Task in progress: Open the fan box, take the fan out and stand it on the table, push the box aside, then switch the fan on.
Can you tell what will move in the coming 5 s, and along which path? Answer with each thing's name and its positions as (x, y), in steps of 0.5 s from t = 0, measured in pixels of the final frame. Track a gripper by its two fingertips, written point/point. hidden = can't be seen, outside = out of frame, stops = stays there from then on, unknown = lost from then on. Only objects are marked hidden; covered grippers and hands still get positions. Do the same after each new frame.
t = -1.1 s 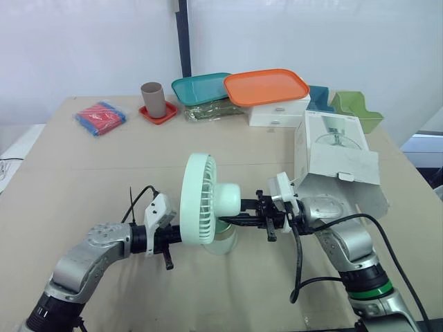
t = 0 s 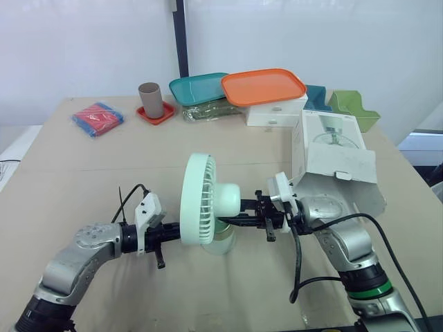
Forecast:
mint green desk fan: (210, 203) (210, 203) (210, 203) (210, 203) (210, 203) (211, 202) (208, 187) (203, 167) (201, 169) (206, 168) (210, 168)
left gripper: (198, 226)/(198, 229) (203, 226)/(203, 229) (207, 226)/(207, 229) (207, 226)/(207, 228) (208, 225)/(208, 228) (195, 227)/(196, 230) (175, 230)/(176, 233) (172, 230)/(174, 232) (174, 225)/(176, 227) (167, 221)/(175, 229) (160, 217)/(175, 231)
right gripper: (217, 218)/(219, 207) (217, 218)/(219, 207) (217, 218)/(219, 207) (218, 218)/(220, 207) (218, 218)/(220, 207) (218, 217)/(220, 206) (217, 203)/(219, 192) (213, 183)/(214, 172) (210, 181)/(210, 170) (226, 197)/(231, 181) (243, 214)/(252, 192)

